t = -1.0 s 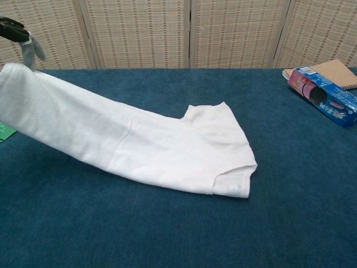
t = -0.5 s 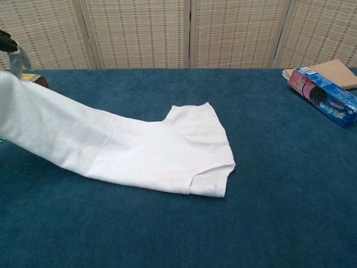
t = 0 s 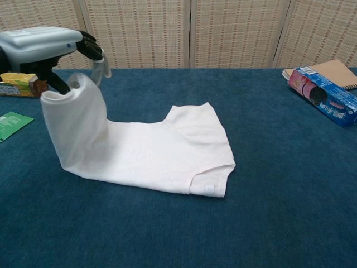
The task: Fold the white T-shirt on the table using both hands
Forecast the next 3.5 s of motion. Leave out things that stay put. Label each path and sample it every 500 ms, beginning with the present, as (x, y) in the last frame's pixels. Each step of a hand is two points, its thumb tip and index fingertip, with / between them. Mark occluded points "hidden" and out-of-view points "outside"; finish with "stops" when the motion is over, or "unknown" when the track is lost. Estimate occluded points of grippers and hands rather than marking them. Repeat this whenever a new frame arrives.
white T-shirt: (138, 143) (162, 149) (167, 151) (168, 153) (173, 154) (178, 155) stops
left robot hand: (80, 94)/(94, 87) (143, 110)/(156, 103) (170, 119)/(181, 113) (192, 133)/(201, 125) (210, 138)/(219, 129) (205, 141)/(234, 99) (159, 117)/(184, 71) (82, 98)/(95, 51)

